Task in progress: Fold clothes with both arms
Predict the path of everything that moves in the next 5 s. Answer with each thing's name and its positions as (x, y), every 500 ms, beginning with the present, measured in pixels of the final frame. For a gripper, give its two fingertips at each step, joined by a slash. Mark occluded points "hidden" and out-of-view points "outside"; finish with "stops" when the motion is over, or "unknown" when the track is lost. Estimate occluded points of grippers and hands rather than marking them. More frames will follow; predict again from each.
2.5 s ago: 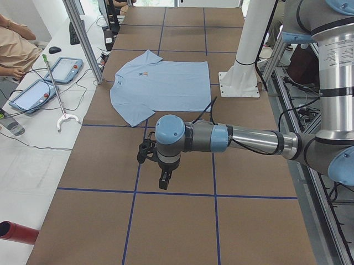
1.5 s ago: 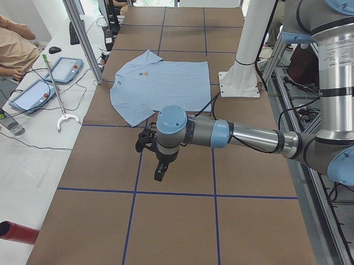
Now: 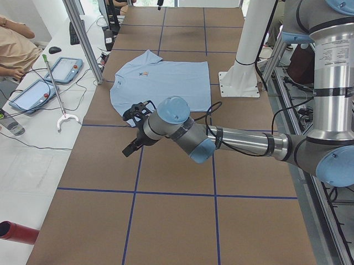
robot's right gripper: (159, 10)/(159, 5) (148, 27)/(150, 24) (144, 45)/(145, 41) (147, 51)/(148, 47) (148, 51)/(148, 50) (146, 49)/(146, 49) (145, 50)/(145, 50) (145, 59)/(145, 59) (143, 62)/(143, 62) (143, 63)/(143, 63) (140, 64)/(142, 61)

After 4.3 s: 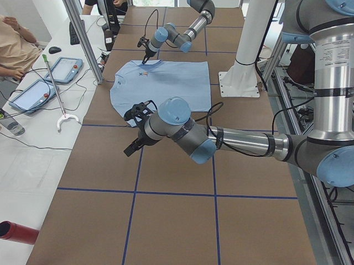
robot's left gripper: (128, 152)/(144, 140) (129, 152)/(145, 139) (128, 149)/(144, 136) (127, 130)/(141, 118) (129, 115)/(136, 102) (131, 119)/(134, 110) (129, 125)/(131, 117) (131, 127)/(133, 120) (132, 127)/(133, 122) (132, 122)/(132, 121) (135, 106)/(135, 106)
robot's right gripper: (143, 63)/(143, 63) (142, 63)/(142, 63) (137, 61)/(141, 55) (134, 39)/(136, 32) (140, 16)/(139, 10) (146, 9)/(145, 4) stops

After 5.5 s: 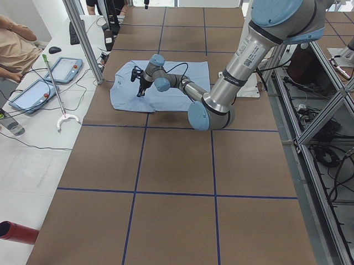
robot's left gripper: (138, 97)/(139, 96) (138, 96)/(138, 96) (138, 94)/(139, 91) (147, 90)/(150, 80) (169, 88)/(172, 76) (188, 95)/(188, 83) (200, 103)/(199, 94) (207, 110)/(205, 102) (210, 111)/(209, 104) stops
robot's right gripper: (147, 9)/(146, 4) (147, 9)/(146, 4) (147, 9)/(146, 4) (156, 14)/(155, 10) (173, 26)/(174, 22) (190, 38)/(192, 35) (196, 48)/(198, 45) (196, 52)/(198, 48) stops

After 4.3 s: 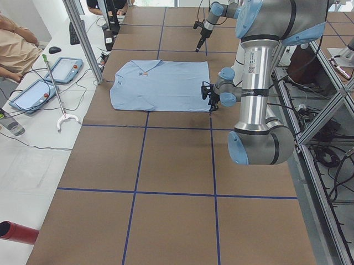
robot's left gripper: (210, 111)/(209, 105) (210, 112)/(209, 106) (210, 112)/(209, 106) (210, 108)/(210, 108) (207, 104)/(207, 104) (204, 103)/(204, 103) (204, 101)/(204, 101) (204, 102)/(204, 101) (204, 102)/(204, 102) (204, 100)/(204, 100) (212, 84)/(212, 84)
robot's right gripper: (196, 52)/(199, 49) (196, 52)/(199, 49) (196, 52)/(199, 49) (196, 52)/(199, 49) (198, 55)/(201, 52) (201, 59)/(204, 56) (203, 63)/(206, 60) (204, 65)/(205, 62) (204, 64)/(205, 63) (207, 58)/(207, 58) (207, 48)/(207, 48)

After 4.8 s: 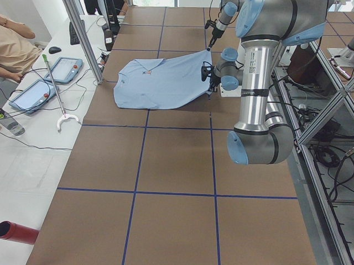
light blue T-shirt: (163, 81) (158, 81) (154, 82) (150, 82) (148, 82) (147, 83) stops
robot's left gripper: (209, 91)/(209, 91) (208, 73)/(208, 73) (179, 73)/(179, 73) (156, 78)/(156, 78) (138, 85)/(138, 85) (127, 92)/(127, 91) (124, 100)/(124, 100) (129, 100)/(129, 100) (128, 101)/(128, 101) (125, 101)/(125, 101) (129, 104)/(134, 95)
robot's right gripper: (208, 52)/(208, 51) (203, 43)/(203, 43) (185, 37)/(185, 37) (163, 36)/(163, 35) (146, 44)/(146, 44) (140, 49)/(140, 48) (139, 52)/(139, 52) (140, 54)/(140, 53) (141, 54)/(141, 53) (140, 54)/(141, 53) (137, 54)/(140, 49)

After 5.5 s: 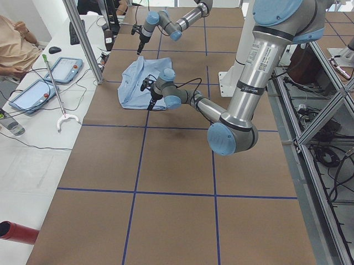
light blue T-shirt: (145, 84) (145, 84) (145, 84) (145, 84) (144, 86) (143, 89) (140, 93) (136, 96) (132, 100) stops
robot's left gripper: (149, 109)/(154, 100) (158, 110)/(160, 105) (160, 109)/(162, 105) (163, 108)/(164, 105) (163, 107)/(163, 107) (153, 114)/(153, 114) (125, 122)/(125, 122) (106, 122)/(106, 122) (107, 119)/(113, 113) (109, 116)/(118, 108) (110, 117)/(118, 108)
robot's right gripper: (138, 54)/(141, 47) (138, 54)/(141, 46) (138, 54)/(141, 47) (138, 54)/(141, 47) (138, 54)/(141, 47) (138, 54)/(141, 47) (138, 54)/(141, 46) (137, 54)/(141, 47) (138, 58)/(143, 52) (143, 69)/(148, 64) (145, 74)/(149, 70)

